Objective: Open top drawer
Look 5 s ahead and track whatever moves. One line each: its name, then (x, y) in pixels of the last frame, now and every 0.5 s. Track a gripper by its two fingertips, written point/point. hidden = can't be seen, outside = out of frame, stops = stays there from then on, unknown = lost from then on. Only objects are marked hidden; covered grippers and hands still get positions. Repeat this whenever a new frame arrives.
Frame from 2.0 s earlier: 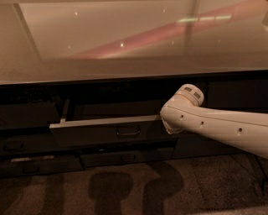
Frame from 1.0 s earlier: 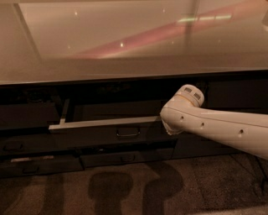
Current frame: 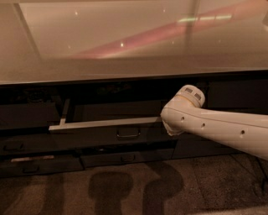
robot gripper with yellow fingertips: (165, 113)/(171, 135) (164, 107)/(172, 132) (165, 95)/(179, 132) (166, 83)/(186, 131) (167, 85)/(183, 124) (172, 97)/(180, 116) (175, 105)/(178, 110) (176, 101)/(178, 107) (174, 100)/(176, 107) (173, 102)/(175, 109) (176, 106)/(178, 113)

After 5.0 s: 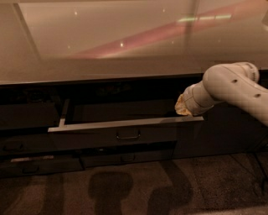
grey drawer with metal handle: (125, 118) (125, 118) (125, 118) (125, 120) (125, 120) (125, 120) (125, 122) (126, 126) (127, 135) (128, 146) (129, 157)
green chip bag: (114, 87) (114, 88) (114, 88) (114, 89) (113, 89) (113, 89) (113, 91) (113, 95) (112, 104) (111, 115) (112, 126)
robot gripper with yellow fingertips: (176, 106)/(178, 113) (175, 110)/(177, 116) (173, 111)/(175, 117) (157, 113)/(159, 119) (151, 114)/(154, 120) (151, 115)/(154, 121) (151, 118)/(154, 124) (151, 121)/(155, 129) (149, 121)/(164, 146) (149, 125)/(173, 167) (152, 143)/(177, 188)

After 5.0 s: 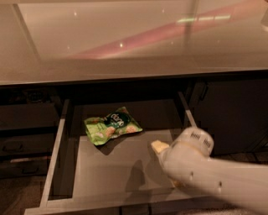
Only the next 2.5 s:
grey drawer with metal handle: (129, 157) (129, 163) stops
green chip bag: (112, 126) (112, 134) (112, 136) stops
robot gripper with yellow fingertips: (152, 143)/(177, 188) (153, 149)/(181, 199) (152, 150)/(180, 199) (147, 152)/(177, 205) (146, 152)/(177, 208) (146, 150)/(178, 209)

